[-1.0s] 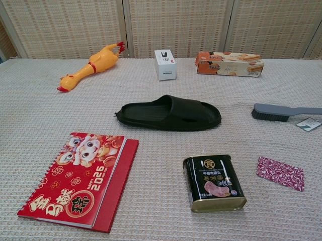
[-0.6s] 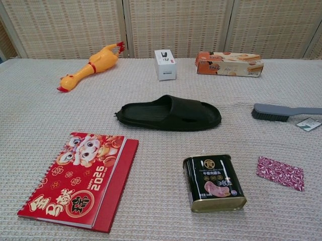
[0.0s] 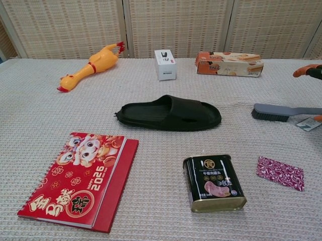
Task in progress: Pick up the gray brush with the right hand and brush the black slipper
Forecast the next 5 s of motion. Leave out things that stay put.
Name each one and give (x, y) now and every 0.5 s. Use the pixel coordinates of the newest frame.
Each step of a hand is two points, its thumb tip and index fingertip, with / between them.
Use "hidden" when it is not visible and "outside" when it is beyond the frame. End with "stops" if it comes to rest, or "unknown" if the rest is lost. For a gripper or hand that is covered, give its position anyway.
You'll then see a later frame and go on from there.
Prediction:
gray brush: (294, 112) (294, 112) (294, 112) (294, 112) (293, 112) (291, 105) (289, 83) (261, 82) (219, 100) (213, 101) (203, 97)
right robot hand: (314, 118)/(295, 75) (300, 118)/(290, 97) (286, 121)/(276, 102) (283, 119)/(279, 105) (280, 120)/(277, 106) (278, 112)/(276, 97) (277, 90)/(275, 73) (250, 90)/(245, 72) (209, 107)/(204, 92) (204, 108)/(200, 92) (195, 104)/(190, 88)

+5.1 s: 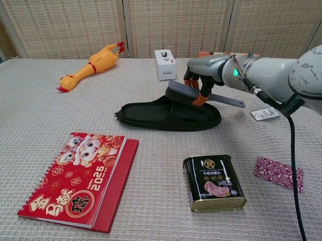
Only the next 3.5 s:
gray brush: (202, 96) (213, 98) (219, 99) (219, 100) (225, 99) (257, 104) (320, 126) (320, 142)
right robot hand: (193, 103)/(189, 87) (204, 105)/(198, 90) (208, 106)/(203, 91) (208, 107)/(203, 92) (214, 107)/(209, 91) (248, 113)/(242, 95) (320, 137)/(306, 111) (320, 157)/(288, 119)

